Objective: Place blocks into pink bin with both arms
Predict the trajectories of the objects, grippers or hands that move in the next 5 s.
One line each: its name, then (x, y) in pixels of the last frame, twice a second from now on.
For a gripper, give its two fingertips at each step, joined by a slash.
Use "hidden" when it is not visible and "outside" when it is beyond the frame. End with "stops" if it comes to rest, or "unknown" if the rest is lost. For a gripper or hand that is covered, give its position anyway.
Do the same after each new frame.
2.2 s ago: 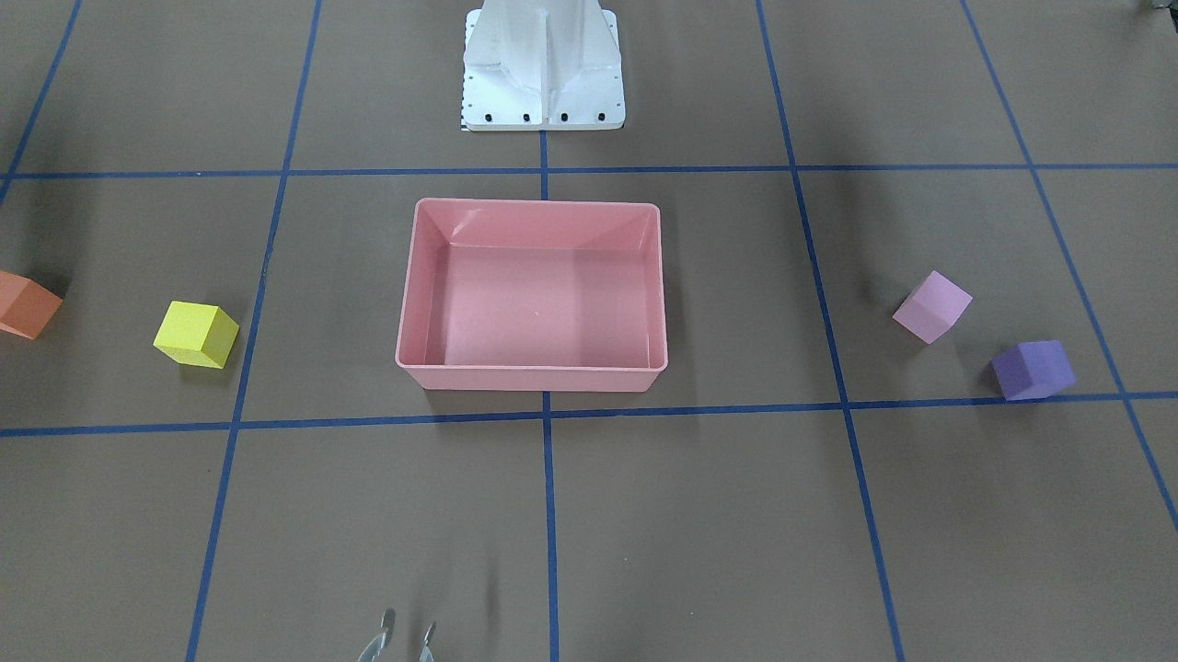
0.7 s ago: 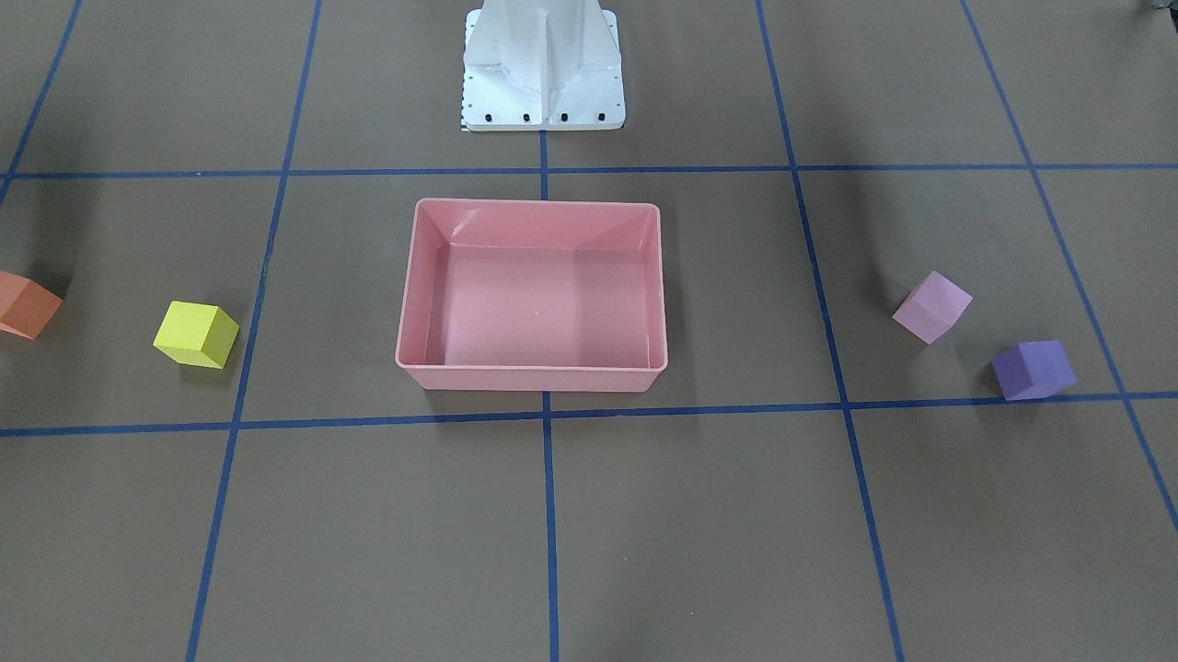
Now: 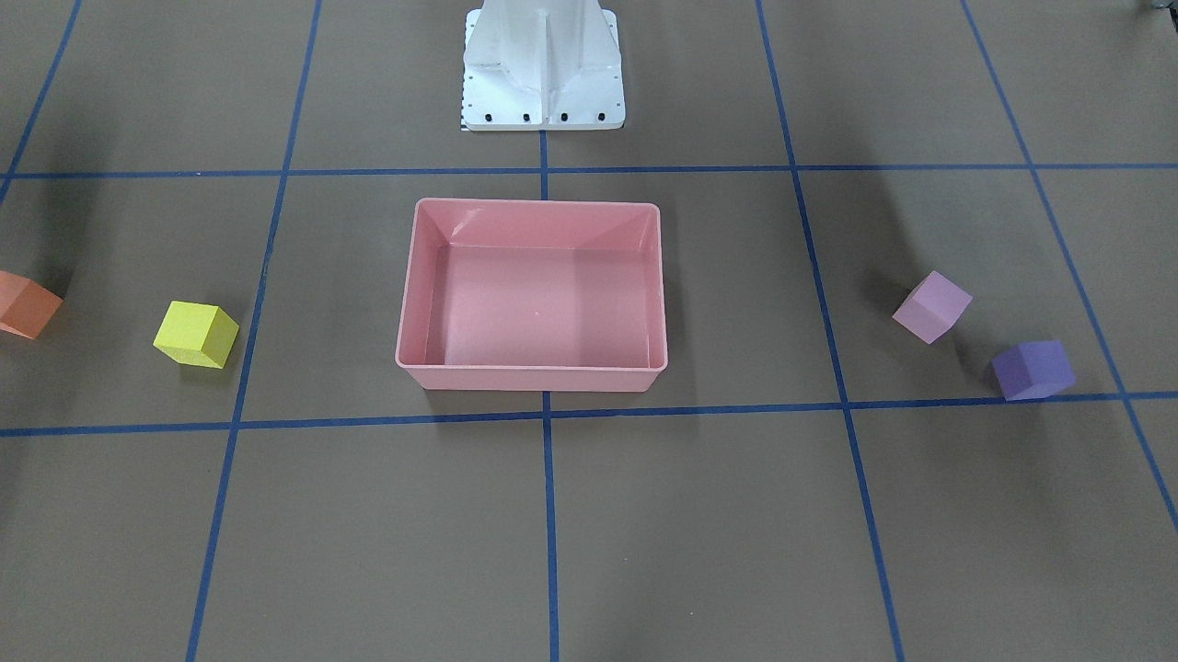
orange block: (26, 305) (26, 305) (26, 305) (27, 305) (38, 313) (65, 332) (108, 325) (222, 307) (332, 289) (400, 273) (439, 263)
robot's left gripper: outside outside/(1142, 269) outside/(1137, 269) outside/(1137, 271) outside/(1122, 289) (1117, 326)/(1057, 328) (1054, 346)/(996, 353) (1051, 349)/(991, 354) (1050, 352)/(990, 355) (1061, 353)/(999, 353) (1072, 353)/(1009, 353)
robot's right gripper: outside (14, 292)/outside (39, 307)/outside (44, 308)/outside (43, 308)/(7, 301) (70, 336)/(36, 326) (132, 332)/(96, 319) (233, 320)/(198, 305) (336, 306)/(302, 290) (408, 288)/(373, 272) (471, 271)/(436, 256)

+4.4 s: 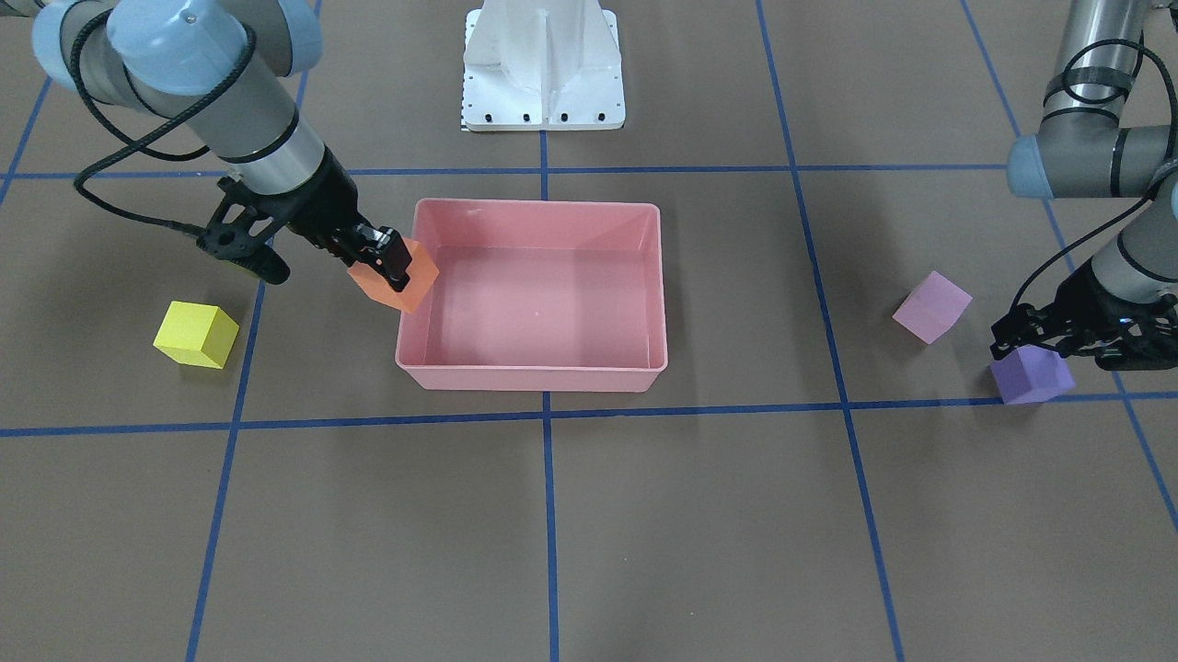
orange block: (394, 274) (433, 264) (469, 258) (465, 290) (464, 300) stops
purple block: (1033, 373) (1032, 374) (1031, 375) (1029, 375) (946, 345) (825, 301) (703, 257) (643, 247) (618, 255) (596, 264) (595, 270)
robot's left gripper: (1058, 353)/(996, 353) (1072, 352)/(1008, 352) (1073, 358)/(1010, 361) (1057, 367)/(1001, 370) (1025, 367)/(985, 369) (931, 325)/(888, 332) (721, 242)/(677, 251) (633, 222)/(590, 230) (618, 239)/(576, 248) (613, 249)/(573, 258) (620, 245)/(561, 257)
robot's right gripper: (395, 292)/(360, 276) (465, 272)/(431, 257) (485, 267)/(443, 250) (467, 275)/(413, 251) (308, 314)/(254, 287) (201, 316)/(140, 294) (167, 316)/(103, 296) (174, 327)/(110, 312) (208, 321)/(145, 307) (230, 316)/(168, 303) (232, 318)/(170, 305)

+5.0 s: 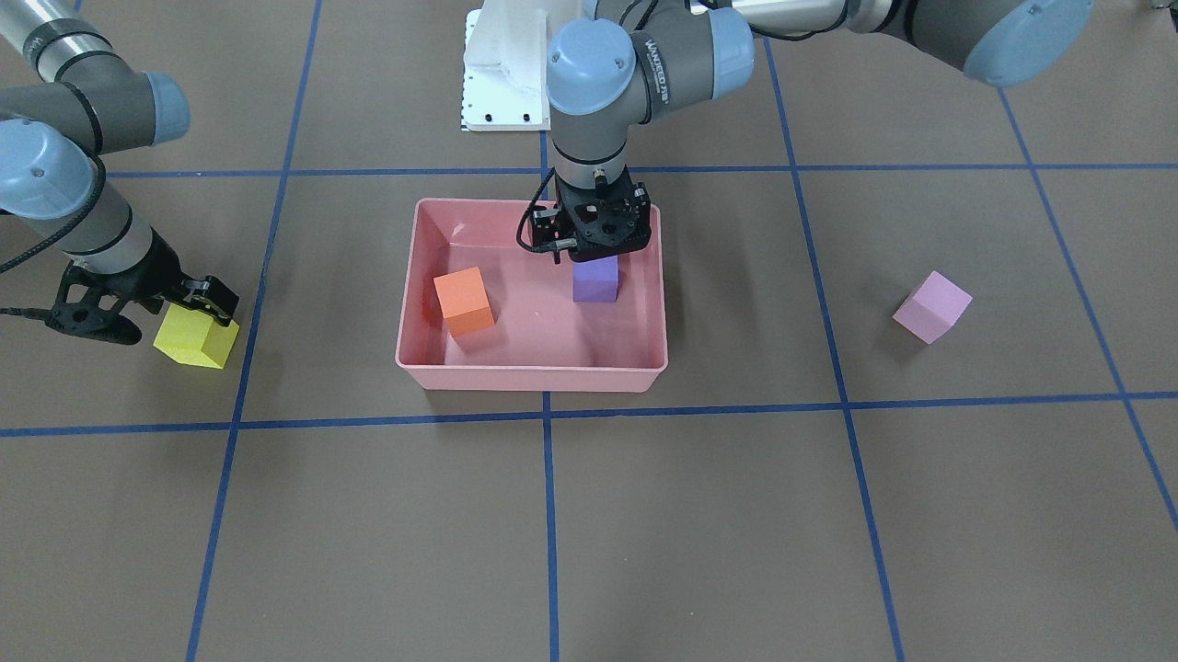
yellow block: (195, 335) (206, 332) (259, 317) (393, 278) (463, 251) (503, 231) (514, 232) (518, 245) (523, 257) stops
robot's left gripper: (620, 245)/(562, 257) (654, 232)/(587, 240) (842, 227)/(772, 229) (984, 251)/(911, 243) (1000, 272)/(930, 258) (983, 278)/(916, 259) (980, 301)/(916, 278) (981, 315)/(917, 293) (951, 313)/(892, 286) (957, 317)/(900, 282) (980, 326)/(921, 292)
robot's right gripper: (232, 318)/(170, 305) (229, 318)/(188, 309) (267, 312)/(228, 304) (419, 272)/(380, 260) (519, 232)/(481, 222) (543, 218)/(505, 211) (548, 216)/(500, 207) (550, 210)/(488, 199) (533, 222)/(471, 209) (500, 233)/(436, 219) (419, 257)/(352, 246)

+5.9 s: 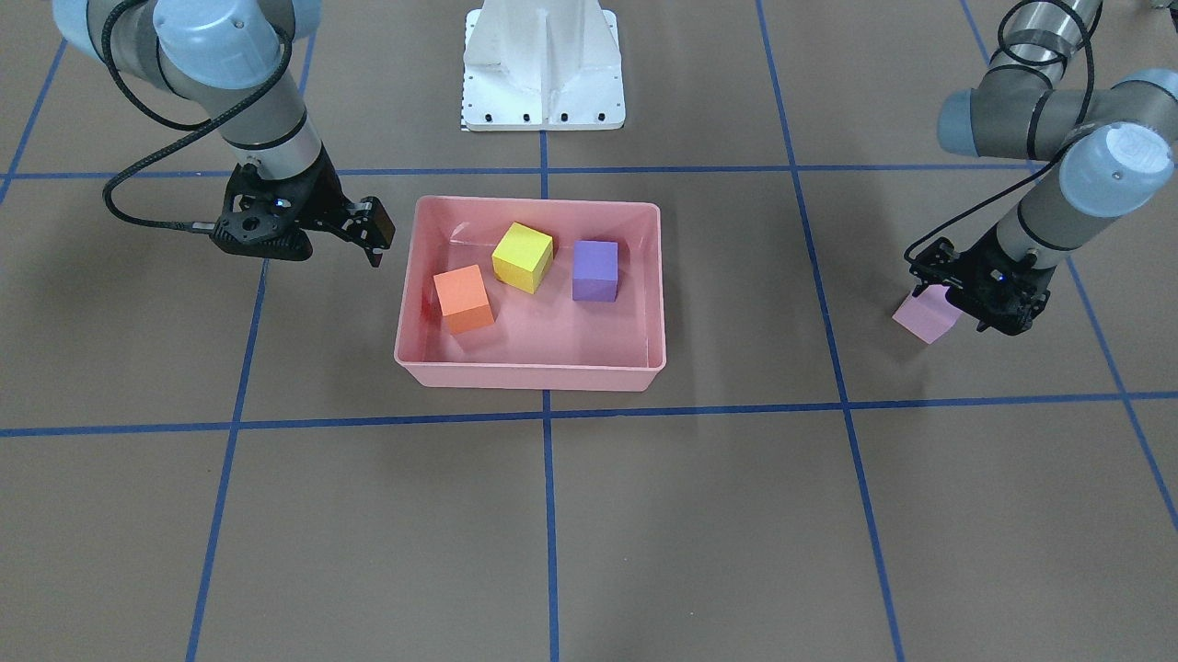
light pink block: (931, 307) (931, 308) (930, 309) (916, 307) (842, 295) (697, 269) (602, 273) (563, 311) (545, 333) stops
robot's left gripper: (977, 325)/(919, 292) (970, 320)/(913, 288) (959, 317)/(904, 285) (952, 318)/(900, 289) (882, 313)/(843, 293) (703, 271)/(658, 255) (598, 271)/(552, 260) (568, 321)/(525, 314) (571, 326)/(529, 320) (574, 331)/(532, 325) (583, 331)/(516, 318)
robot's right gripper: (376, 265)/(307, 255) (377, 265)/(308, 255) (376, 265)/(307, 255) (363, 266)/(294, 255) (321, 273)/(250, 262) (242, 281)/(167, 272) (215, 282)/(139, 273) (206, 282)/(130, 273) (206, 282)/(130, 273) (206, 281)/(130, 272) (196, 279)/(120, 271)

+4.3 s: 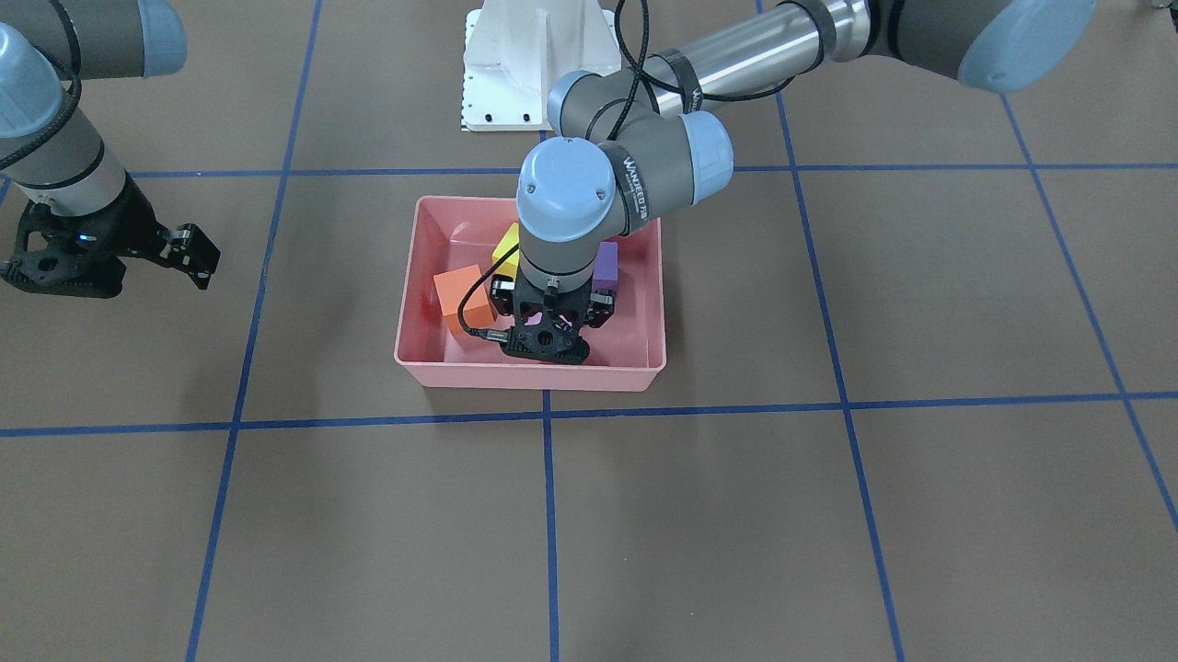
robot's left gripper: (573, 328)/(532, 322) (576, 334)/(525, 325) (627, 313)/(557, 298) (883, 280)/(812, 255) (1155, 292)/(1079, 267) outside outside outside outside outside outside
robot's right gripper: (206, 281)/(130, 273) (203, 280)/(128, 272) (180, 279)/(103, 271) (77, 273)/(0, 269) outside outside outside outside outside stops

